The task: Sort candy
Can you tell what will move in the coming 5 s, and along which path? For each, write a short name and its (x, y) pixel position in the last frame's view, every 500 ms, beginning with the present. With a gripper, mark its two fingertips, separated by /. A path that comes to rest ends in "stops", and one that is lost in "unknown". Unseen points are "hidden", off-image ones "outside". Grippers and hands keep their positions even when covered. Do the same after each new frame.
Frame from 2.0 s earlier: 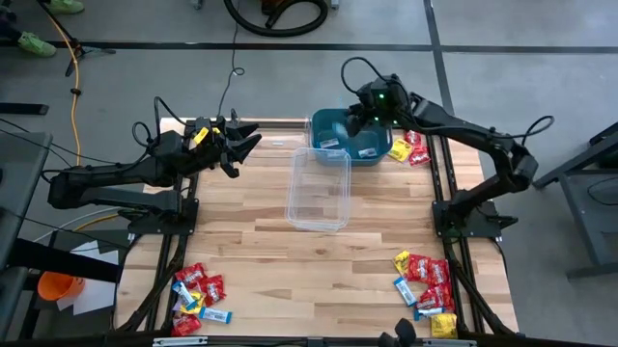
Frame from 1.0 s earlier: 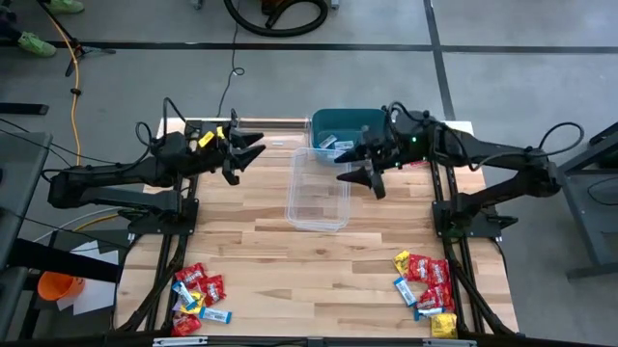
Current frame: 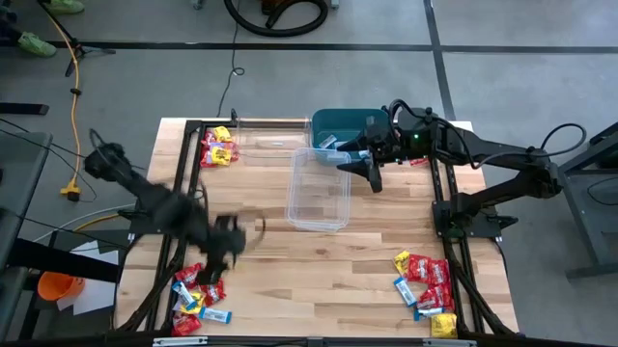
blue and white candy bar: (215, 315) hidden hidden hidden hidden hidden hidden (306, 155) (310, 141) (336, 124) (338, 126)
robot's left gripper: (235, 257)/(231, 272) (224, 309)/(218, 324) (219, 308)/(214, 322) (221, 307)/(218, 318) (225, 304)/(224, 304) (267, 195)/(267, 195) (307, 163)/(307, 163) (309, 164)/(309, 164) (308, 158)/(308, 158) (340, 127)/(340, 127) (337, 126)/(338, 129)
robot's right gripper: (338, 166)/(338, 151) (340, 170)/(340, 156) (339, 170)/(341, 157) (338, 168)/(342, 155) (340, 170)/(343, 156) (347, 171)/(348, 155) (359, 166)/(361, 151) (340, 167)/(341, 153) (339, 166)/(340, 152) (342, 148)/(344, 132) (342, 146)/(344, 132)

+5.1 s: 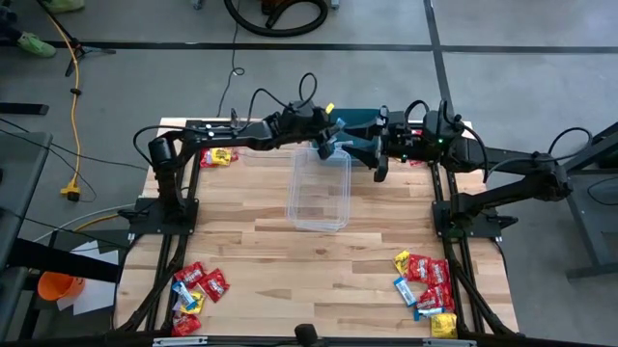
blue and white candy bar: (337, 128) (342, 141) stops
blue and white candy bar: (405, 291) (405, 291) (405, 291) (405, 291) (405, 291) (405, 291) (405, 291) (405, 291) (399, 284) (386, 266) (373, 249)
robot's left gripper: (336, 124)/(338, 129) (322, 120)/(327, 132) (284, 166)/(285, 181) (273, 172)/(276, 187) (280, 170)/(280, 187) (281, 162)/(282, 179) (280, 156)/(282, 172) (277, 146)/(281, 162) (277, 146)/(281, 161) (276, 144)/(281, 159) (263, 127)/(270, 143)
robot's right gripper: (342, 146)/(344, 132) (342, 146)/(344, 132) (342, 146)/(344, 131) (342, 153)/(342, 139) (332, 179)/(329, 165) (331, 177)/(329, 161) (354, 234)/(352, 224) (400, 296)/(412, 287) (400, 296)/(412, 288) (402, 294)/(406, 291) (389, 286)/(389, 286)

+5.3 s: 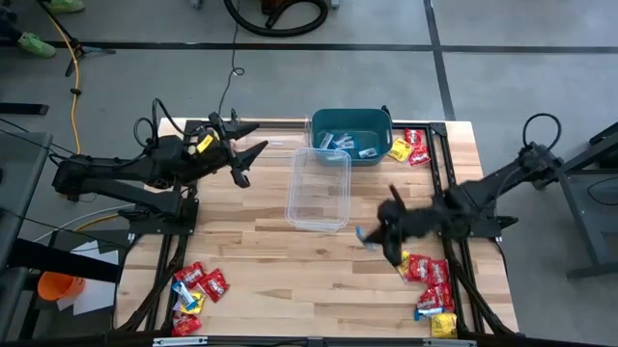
blue and white candy bar: (365, 238) (356, 176) (347, 115) (354, 107) (352, 121) (344, 142) stops
robot's left gripper: (260, 125)/(267, 140) (261, 126)/(267, 140) (261, 126)/(267, 140) (261, 126)/(267, 140) (261, 126)/(267, 140) (261, 126)/(267, 140) (270, 144)/(272, 160) (277, 157)/(277, 170) (240, 235)/(237, 248) (194, 289)/(184, 302) (188, 285)/(179, 298)
robot's right gripper: (363, 238)/(363, 238) (334, 174)/(334, 174) (347, 117)/(347, 117) (354, 108)/(354, 108) (356, 107)/(362, 102) (352, 109)/(363, 100) (343, 176)/(338, 161) (338, 174)/(337, 156) (337, 169)/(338, 150) stops

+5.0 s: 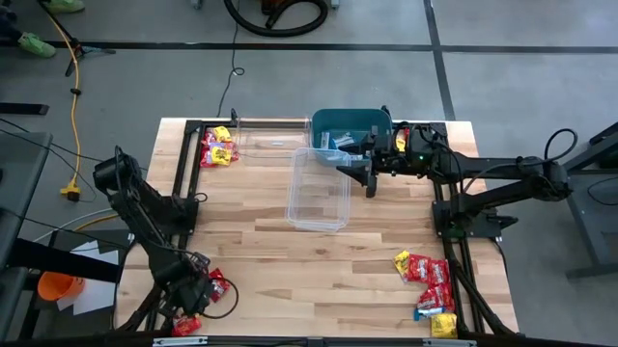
blue and white candy bar: hidden hidden hidden hidden hidden hidden hidden hidden (325, 138) (333, 135) (339, 137)
robot's left gripper: (188, 285)/(179, 298) (186, 292)/(175, 304) (185, 289)/(181, 295) (185, 281)/(184, 283) (213, 259)/(212, 262) (235, 228)/(235, 228) (308, 148)/(308, 149) (319, 145)/(319, 145) (335, 121)/(335, 121) (344, 118)/(345, 120) (338, 118)/(343, 127)
robot's right gripper: (337, 167)/(339, 150) (337, 168)/(339, 151) (337, 169)/(339, 152) (337, 169)/(339, 152) (337, 169)/(339, 152) (337, 167)/(339, 150) (339, 155)/(341, 137) stops

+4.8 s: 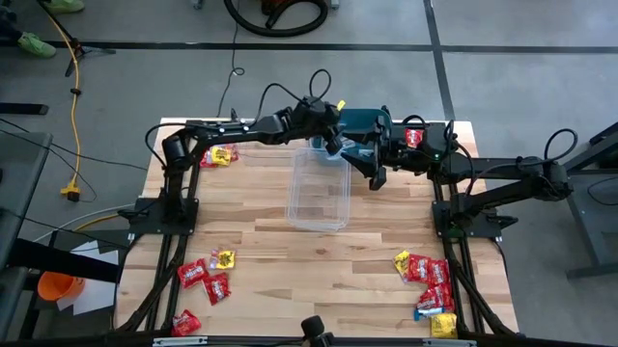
red candy packet: (417, 268) (417, 268) (417, 268) (417, 268) (417, 268) (417, 268) (417, 268) (417, 268) (416, 269) (409, 260) (406, 253)
robot's left gripper: (339, 122)/(343, 128) (330, 119)/(335, 130) (301, 127)/(304, 141) (289, 145)/(290, 157) (289, 144)/(290, 156) stops
robot's right gripper: (341, 153)/(342, 135) (343, 150)/(344, 132) (350, 140)/(352, 123) (345, 158)/(345, 142) (351, 192)/(348, 182) (411, 256)/(424, 248) (418, 261)/(432, 255) (420, 261)/(431, 255) (424, 259)/(424, 259) (414, 260)/(414, 260) (404, 251)/(404, 251)

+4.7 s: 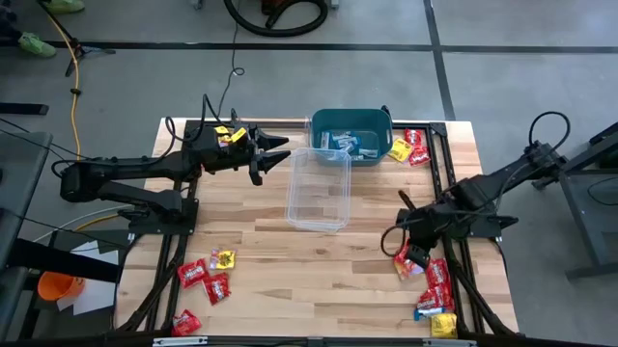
red candy packet: (407, 255) (406, 252) (406, 252) (407, 246) (407, 245) (399, 238) (373, 209) (330, 191) (320, 191) (320, 166) (323, 158)
robot's left gripper: (289, 141)/(290, 152) (289, 141)/(290, 152) (289, 141)/(290, 152) (289, 141)/(290, 152) (289, 141)/(290, 152) (289, 141)/(290, 152) (288, 137)/(289, 147) (281, 136)/(280, 148) (280, 137)/(279, 148) (290, 151)/(291, 165) (310, 148)/(313, 162)
robot's right gripper: (405, 257)/(405, 257) (406, 252)/(408, 251) (412, 257)/(428, 255) (404, 249)/(420, 251) (413, 243)/(416, 243) (412, 243)/(412, 243) (382, 200)/(382, 200) (338, 180)/(338, 180) (327, 185)/(327, 185) (328, 159)/(328, 159) (330, 152)/(330, 152)

